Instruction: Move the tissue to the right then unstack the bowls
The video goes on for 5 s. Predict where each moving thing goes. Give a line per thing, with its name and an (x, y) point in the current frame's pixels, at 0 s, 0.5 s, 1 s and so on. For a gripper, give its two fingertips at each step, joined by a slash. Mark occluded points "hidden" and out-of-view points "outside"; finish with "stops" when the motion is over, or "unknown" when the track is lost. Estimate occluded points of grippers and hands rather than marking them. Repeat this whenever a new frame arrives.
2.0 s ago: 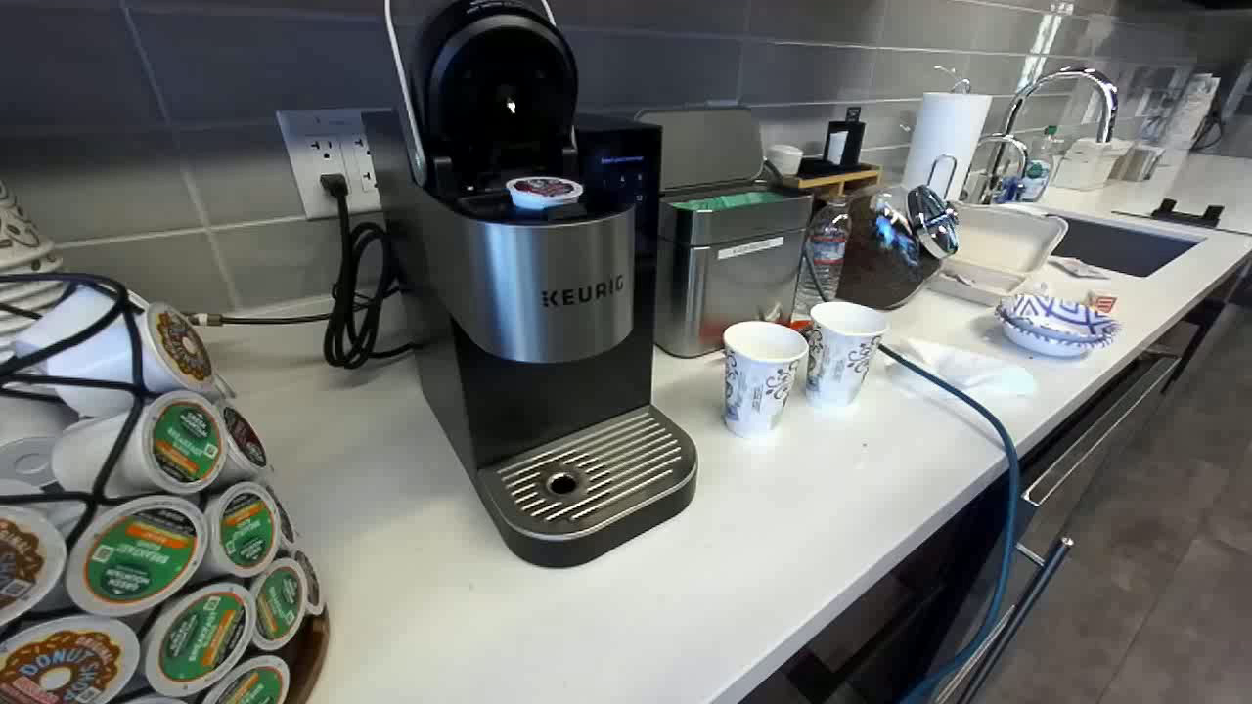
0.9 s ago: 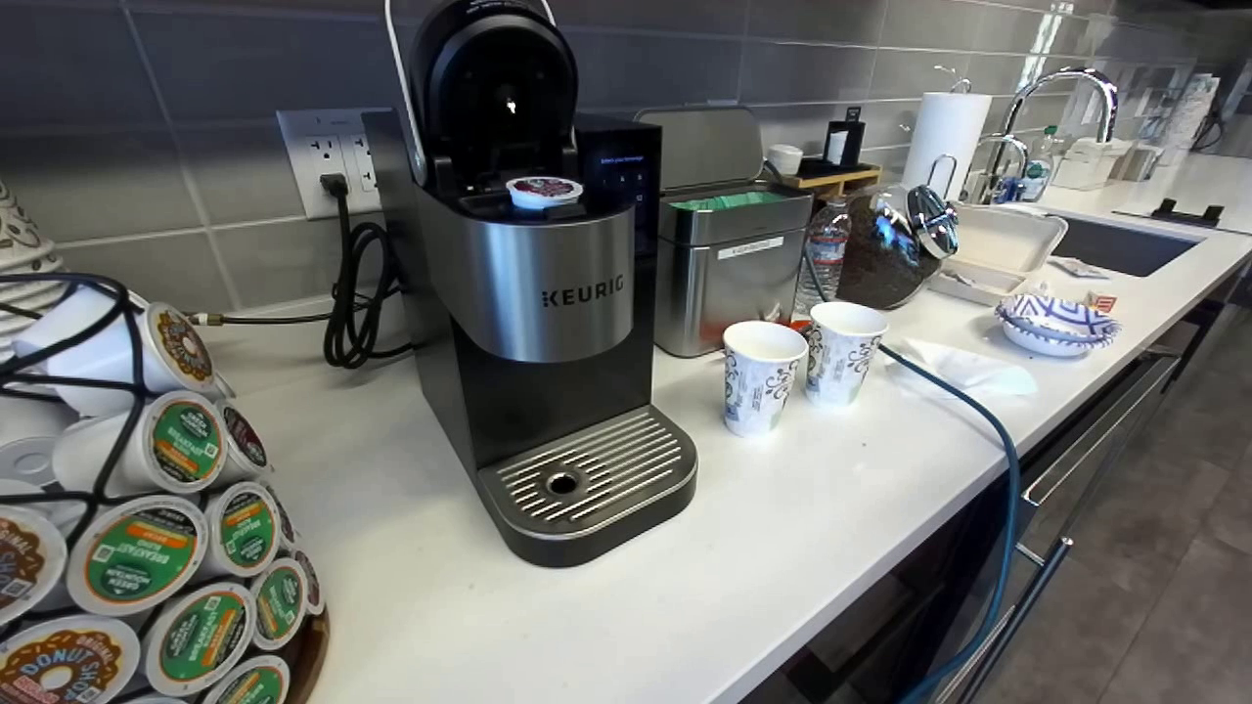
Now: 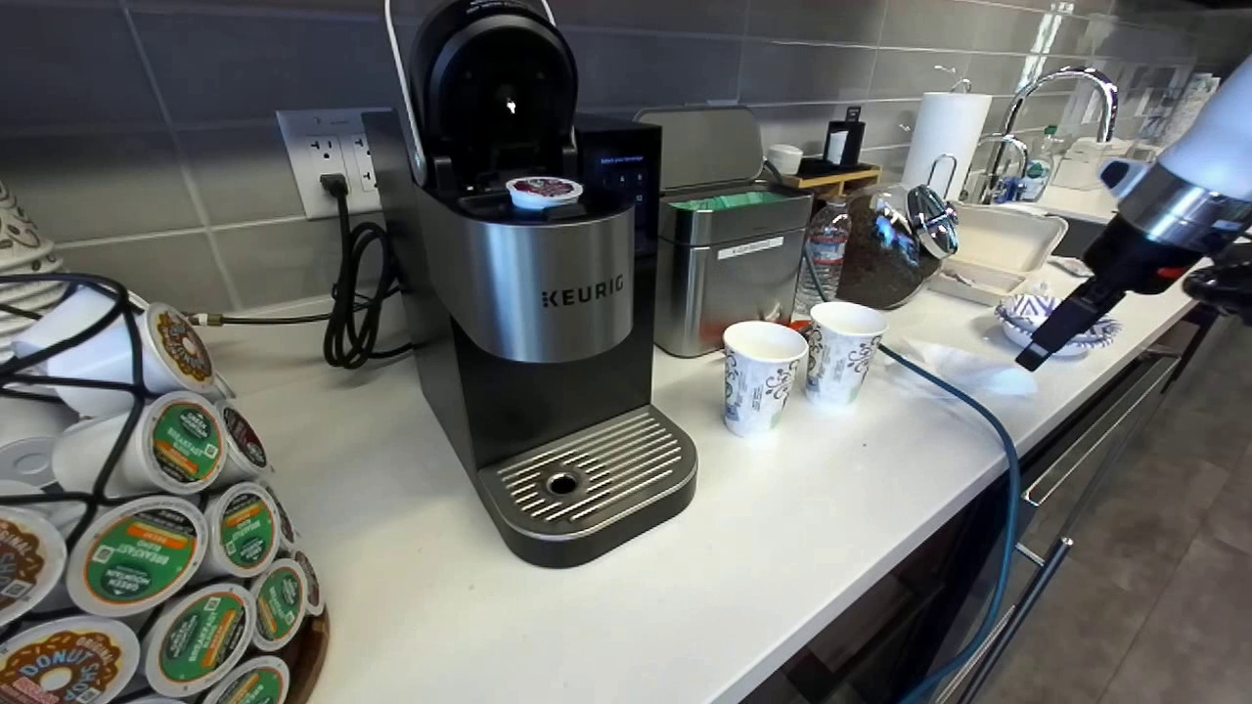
white tissue: (964, 370) (964, 370) (964, 370) (965, 369) (968, 366) (985, 352) (1017, 346) (1082, 335) (1147, 291) (1125, 276) (1114, 262)
empty blue-patterned paper bowl: (1056, 323) (1056, 323) (1056, 323) (1056, 323) (1056, 323) (1059, 323) (1060, 322) (1065, 322) (1080, 324) stops
blue-patterned paper bowl with dark food: (1056, 330) (1056, 330) (1056, 330) (1056, 330) (1056, 330) (1059, 330) (1060, 330) (1065, 329) (1078, 332) stops
gripper: (1058, 337)/(1027, 365) (1044, 339)/(1012, 364) (992, 344)/(958, 364) (971, 367)/(941, 387) (957, 368)/(945, 375) (975, 359)/(973, 360) (1011, 356)/(1009, 357) (1100, 345)/(1098, 345) (1164, 296)/(1162, 296) (1113, 289)/(1112, 288) (1111, 272)/(1110, 271)

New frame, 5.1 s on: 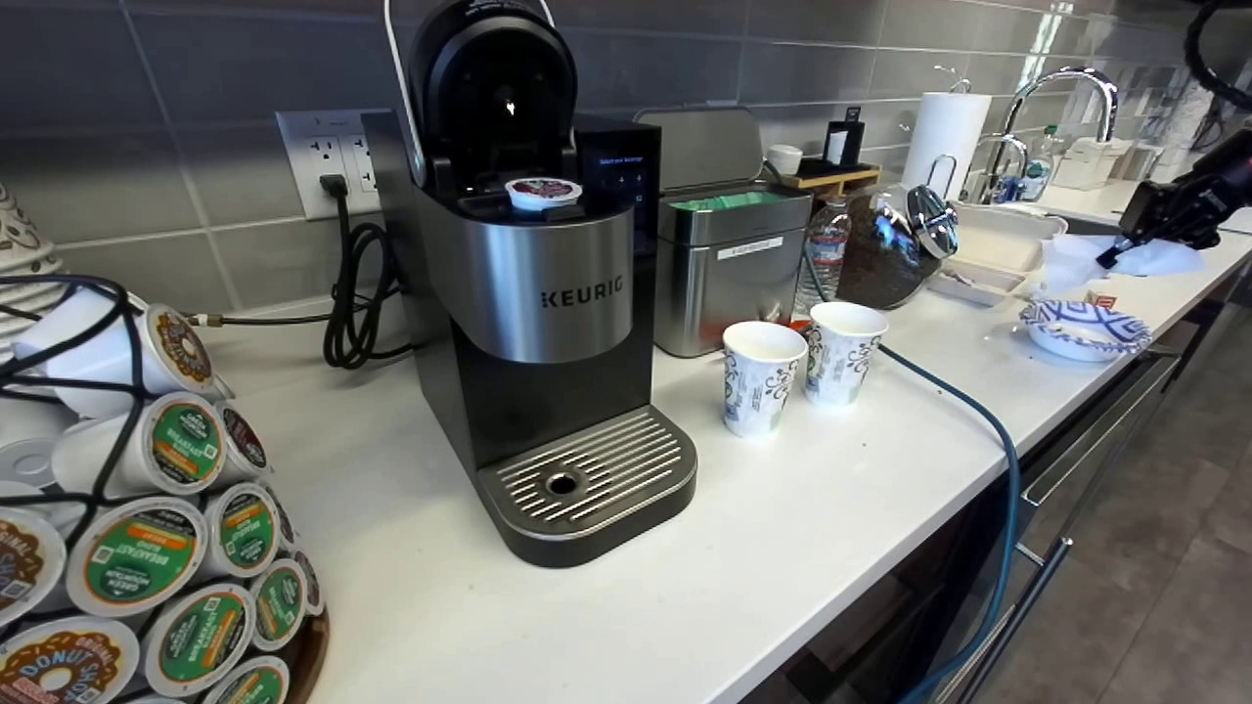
white tissue: (1113, 260) (1069, 273) (1077, 272) (1068, 280) stops
gripper: (1105, 269)/(1103, 268) (1062, 283)/(1060, 282) (1112, 275)/(1098, 269) (1147, 250)/(1101, 230) (1224, 246)/(1158, 234) (1230, 273)/(1170, 260) (1196, 314)/(1129, 302) (1195, 328)/(1128, 308) (1174, 332)/(1110, 305) (1151, 333)/(1106, 313) (1123, 328)/(1114, 324)

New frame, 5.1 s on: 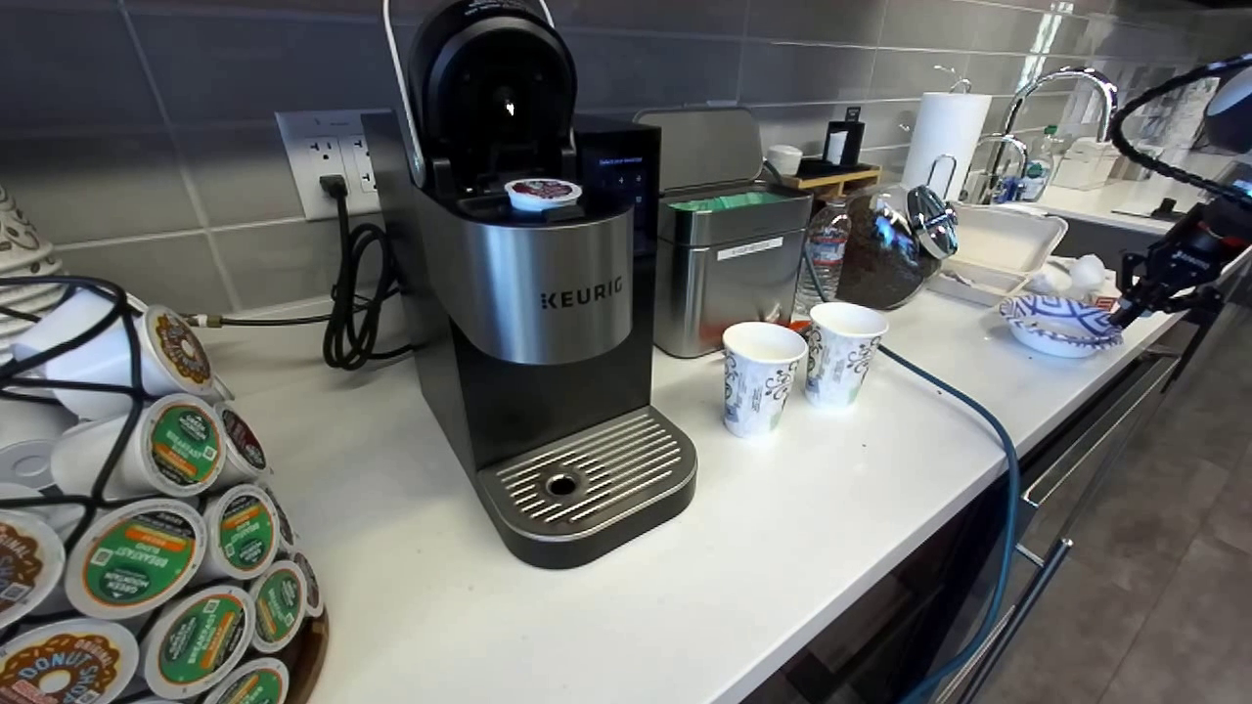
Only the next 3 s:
empty blue-patterned paper bowl: (1060, 321) (1065, 307) (1070, 272) (1050, 247) (1006, 273) (955, 321) (949, 342)
gripper: (1120, 326)/(1116, 324) (1124, 304)/(1122, 303) (1134, 254)/(1132, 253) (1110, 232)/(1108, 230) (1057, 254)/(1056, 253) (998, 309)/(997, 308) (1016, 325)/(1005, 316)

